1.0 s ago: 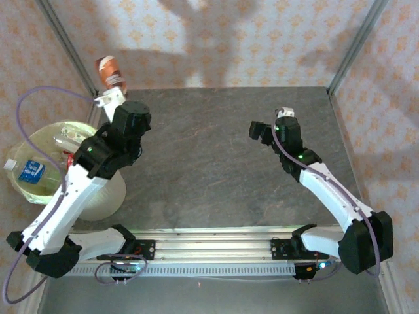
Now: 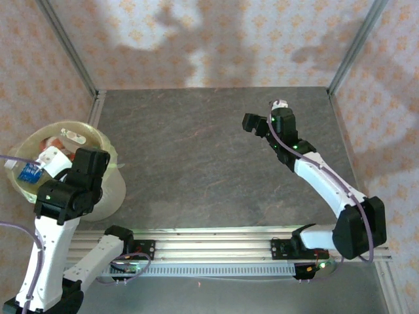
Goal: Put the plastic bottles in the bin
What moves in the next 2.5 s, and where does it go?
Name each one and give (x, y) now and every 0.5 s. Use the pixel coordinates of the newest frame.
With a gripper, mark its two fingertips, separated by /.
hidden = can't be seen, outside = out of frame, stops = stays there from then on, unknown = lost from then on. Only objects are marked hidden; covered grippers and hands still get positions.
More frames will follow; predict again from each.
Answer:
orange-brown labeled bottle: (58, 150) (71, 159) stops
robot's left gripper: (54, 179)/(72, 164) (50, 175)/(76, 150) (146, 109)/(168, 105) (149, 127)/(174, 130) (126, 147)/(149, 146) (127, 148)/(150, 147)
robot's right gripper: (249, 116)/(271, 120) (248, 115)/(270, 120) (263, 111)/(285, 118) (307, 137)/(328, 150) (296, 146)/(317, 156) (284, 148)/(305, 155)

